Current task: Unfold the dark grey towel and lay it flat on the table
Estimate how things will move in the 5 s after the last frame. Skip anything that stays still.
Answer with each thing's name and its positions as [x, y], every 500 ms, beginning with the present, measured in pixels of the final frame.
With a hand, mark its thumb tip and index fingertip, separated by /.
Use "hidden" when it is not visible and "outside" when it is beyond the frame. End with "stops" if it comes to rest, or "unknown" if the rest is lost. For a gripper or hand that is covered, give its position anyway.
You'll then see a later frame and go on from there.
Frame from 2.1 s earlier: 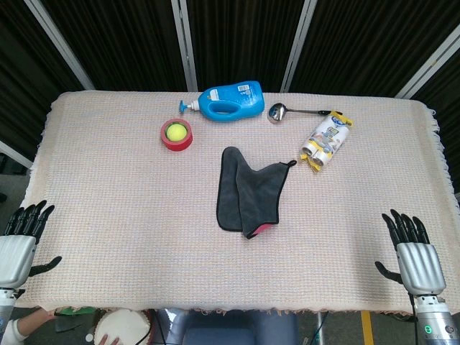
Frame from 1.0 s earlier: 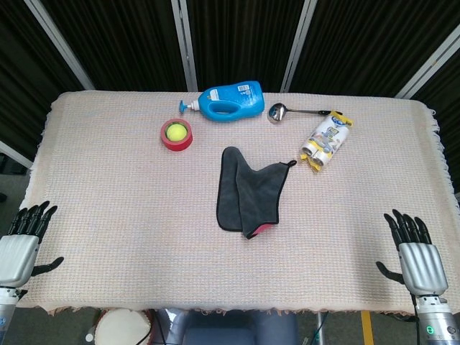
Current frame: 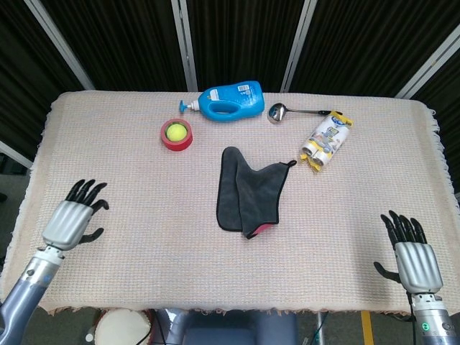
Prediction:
dark grey and pink towel: [249, 194] [249, 194] [249, 194] [249, 194] [250, 194] [250, 193] [250, 193] [250, 193] [252, 194] [256, 191] [262, 180]
left robot hand: [103, 229]/[108, 208] [158, 218]/[168, 194] [195, 221]/[207, 197] [218, 227]/[231, 205] [223, 228]/[234, 209] [225, 223]/[235, 211] [224, 223]/[233, 213] [222, 223]/[230, 212] [224, 213]/[233, 202] [240, 191]/[250, 180] [271, 165]/[280, 155]
right robot hand: [374, 262]/[381, 215] [374, 261]/[382, 214] [375, 261]/[383, 213] [375, 260]/[385, 213] [376, 260]/[387, 213] [376, 260]/[387, 213] [377, 260]/[388, 213] [377, 260]/[388, 213] [375, 260]/[387, 213] [369, 254]/[381, 207] [358, 243]/[372, 200]

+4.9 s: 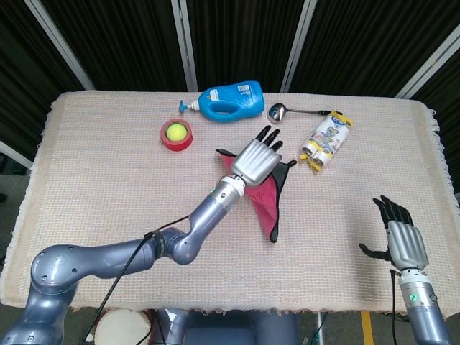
dark grey and pink towel: [261, 180] [267, 179] [270, 176] [277, 166] stops
left robot hand: [269, 167]/[278, 157] [284, 150]/[293, 139] [283, 141]/[292, 130] [292, 133]/[301, 120] [294, 137]/[303, 125] [294, 134]/[302, 122] [292, 134]/[301, 122] [291, 134]/[299, 122] [288, 133]/[296, 121] [281, 133]/[289, 121] [270, 133]/[276, 122]
right robot hand: [359, 244]/[374, 199] [352, 234]/[359, 207] [331, 230]/[337, 206] [325, 222]/[332, 200] [318, 215]/[326, 194] [310, 214]/[320, 191] [302, 211]/[313, 192] [305, 207]/[314, 193] [310, 203]/[317, 193] [311, 200]/[318, 191] [312, 192]/[318, 183]

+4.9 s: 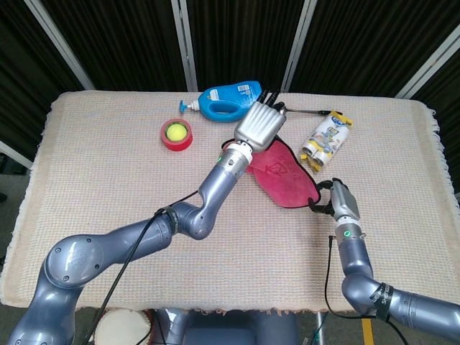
dark grey and pink towel: [276, 169] [275, 161] [267, 149] [264, 141] [262, 136] [266, 133] [269, 140] [269, 160] [261, 184] [252, 196] [250, 202]
left robot hand: [273, 134]/[280, 122] [259, 131]/[264, 121] [244, 126]/[246, 119] [232, 118]/[234, 111] [225, 111]/[226, 104] [230, 111]/[231, 104] [233, 128]/[234, 120] [224, 156]/[226, 149] [210, 188]/[211, 180] [201, 204]/[202, 197] [198, 213]/[197, 206]
right robot hand: [310, 199]/[316, 190] [317, 173]/[322, 163] [308, 153]/[315, 143] [312, 136]/[317, 127] [313, 120]/[318, 113] [310, 112]/[314, 104] [307, 125]/[312, 117] [312, 159]/[315, 150] [312, 198]/[316, 190] [301, 224]/[304, 216] [298, 238]/[301, 230]

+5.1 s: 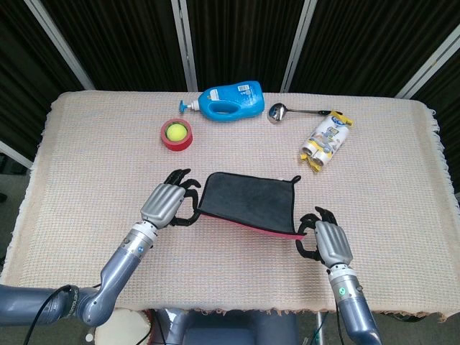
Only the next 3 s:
dark grey and pink towel: [249, 203] [249, 208] [250, 212] [249, 224] [247, 228] stops
left robot hand: [198, 214]/[195, 208] [198, 221]/[192, 220] [199, 228]/[193, 229] [197, 242]/[197, 230] [192, 243]/[197, 215] [167, 233]/[170, 192] [117, 238]/[110, 185]
right robot hand: [298, 241]/[300, 233] [295, 248]/[298, 240] [295, 256]/[299, 246] [297, 267]/[296, 247] [309, 264]/[307, 230] [341, 248]/[344, 210] [374, 245]/[382, 204]

